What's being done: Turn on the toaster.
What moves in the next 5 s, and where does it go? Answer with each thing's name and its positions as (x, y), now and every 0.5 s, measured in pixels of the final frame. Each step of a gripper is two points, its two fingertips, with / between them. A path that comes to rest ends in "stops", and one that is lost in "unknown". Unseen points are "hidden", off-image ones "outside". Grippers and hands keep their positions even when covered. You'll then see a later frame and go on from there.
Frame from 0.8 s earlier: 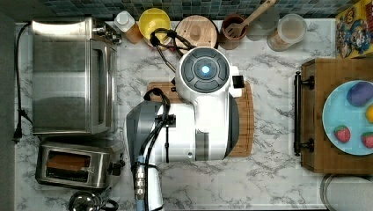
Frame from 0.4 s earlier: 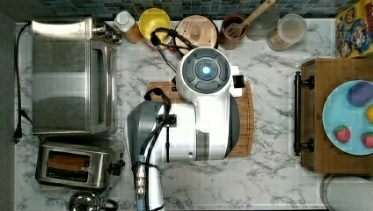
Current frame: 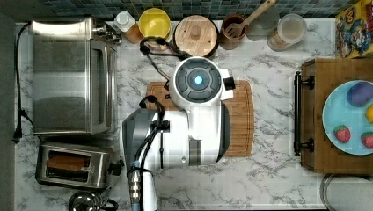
gripper: (191, 101)/(186, 97) (173, 130)/(168, 128) (143, 157)/(138, 156) (121, 168)/(116, 168) (128, 167)/(123, 166) (139, 172)/(133, 173) (134, 172)/(129, 173) (125, 169)/(120, 169) (121, 168)/(116, 169) (123, 173)/(118, 173) (125, 168)/(120, 167)

